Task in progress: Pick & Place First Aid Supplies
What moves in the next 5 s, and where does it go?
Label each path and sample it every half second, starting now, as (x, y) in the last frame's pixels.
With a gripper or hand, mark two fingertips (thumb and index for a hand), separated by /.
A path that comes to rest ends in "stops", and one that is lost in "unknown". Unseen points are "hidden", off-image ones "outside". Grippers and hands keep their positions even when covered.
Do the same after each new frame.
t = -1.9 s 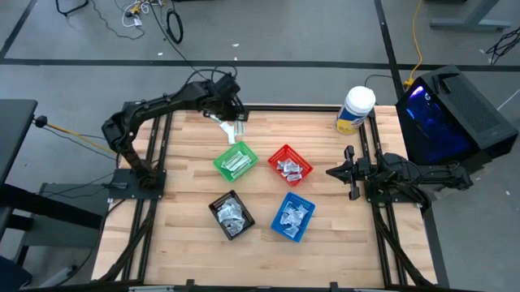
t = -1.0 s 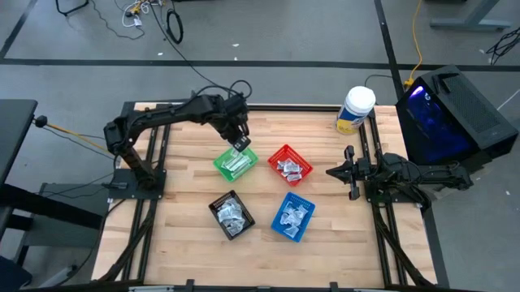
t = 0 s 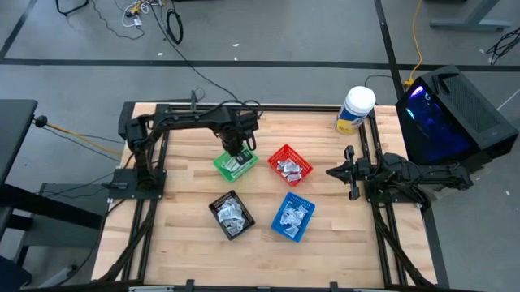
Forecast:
robot's left gripper: (237, 155)/(237, 155) (237, 155)/(238, 156) (234, 146)/(238, 151) (220, 126)/(228, 127) (220, 125)/(235, 124) (222, 134)/(238, 134) (226, 138)/(241, 137) (229, 138)/(239, 137) (231, 138)/(236, 138) (230, 139)/(235, 139) (229, 133)/(234, 132)

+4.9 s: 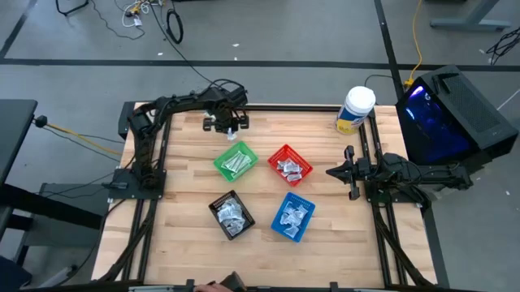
white bandage packet: (231, 131) (232, 131) (240, 144) (240, 150) (239, 157) (238, 161) stops
robot's left gripper: (229, 133)/(234, 133) (232, 130)/(237, 131) (238, 141)/(243, 143) (240, 145)/(244, 147) (240, 145)/(244, 148) (238, 150)/(241, 154) (234, 148)/(242, 155) (229, 137)/(239, 142) (221, 128)/(232, 125) (221, 129)/(232, 124) (219, 135)/(232, 126)

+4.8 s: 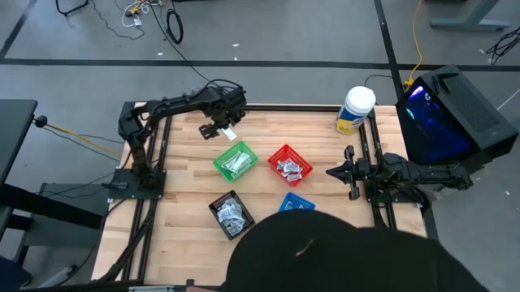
white bandage packet: (228, 131) (228, 131) (228, 131) (228, 131) (228, 131) (228, 132) (228, 132) (227, 130) (229, 131) (235, 143) (238, 157)
robot's left gripper: (220, 134)/(233, 126) (224, 132)/(236, 122) (225, 138)/(238, 130) (223, 136)/(236, 128) (224, 137)/(236, 129) (228, 135)/(234, 131) (229, 135)/(234, 133) (226, 132)/(231, 129) (228, 129)/(233, 128) (235, 141)/(241, 142) (237, 153)/(242, 156)

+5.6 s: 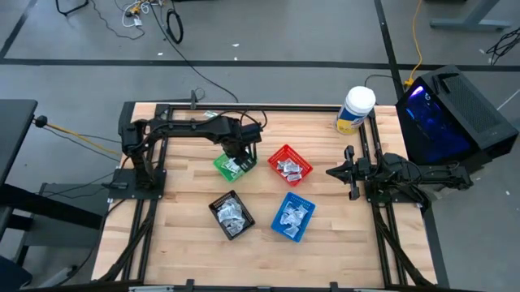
human hand: outside outside outside outside (172, 290)/(157, 287) (165, 290)/(149, 285) (168, 290)/(149, 281) (175, 290)/(156, 277) (177, 290)/(160, 274) stops
robot's left gripper: (238, 156)/(242, 160) (234, 155)/(241, 162) (232, 148)/(241, 158) (221, 139)/(232, 144) (211, 122)/(223, 118) (212, 114)/(221, 104) (214, 120)/(222, 111) (213, 122)/(221, 113) stops

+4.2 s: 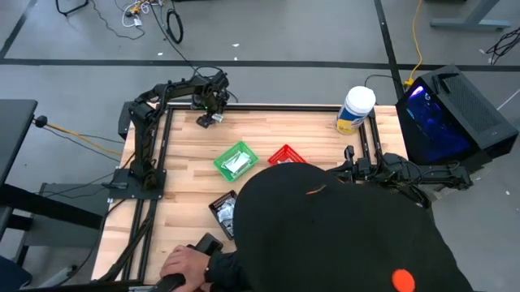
printed bandage packet: (214, 117) (213, 117) (213, 117) (213, 118) (213, 118) (212, 113) (218, 109) (229, 116) (240, 136) (240, 151) (238, 160)
human hand: (176, 290)/(161, 273) (176, 290)/(161, 273) (176, 290)/(162, 272) (176, 290)/(162, 272) (176, 290)/(162, 272) (170, 290)/(152, 279) (170, 290)/(154, 286) outside outside outside outside
robot's left gripper: (216, 123)/(222, 114) (215, 122)/(221, 114) (216, 123)/(221, 118) (216, 124)/(220, 120) (216, 124)/(219, 120) (214, 118)/(218, 114) (219, 112)/(223, 108) (230, 119)/(236, 117) (242, 139)/(247, 141) (240, 150)/(245, 152) (234, 159)/(239, 162)

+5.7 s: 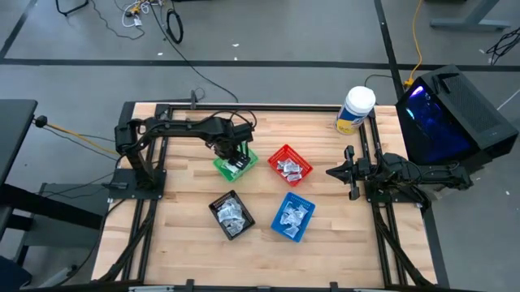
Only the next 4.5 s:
robot's left gripper: (230, 159)/(235, 162) (228, 158)/(238, 165) (231, 156)/(237, 164) (228, 171)/(229, 175) (228, 176)/(228, 177) (225, 176)/(225, 176) (218, 179)/(218, 179) (213, 183)/(213, 183) (208, 182)/(208, 182) (204, 180)/(204, 180)

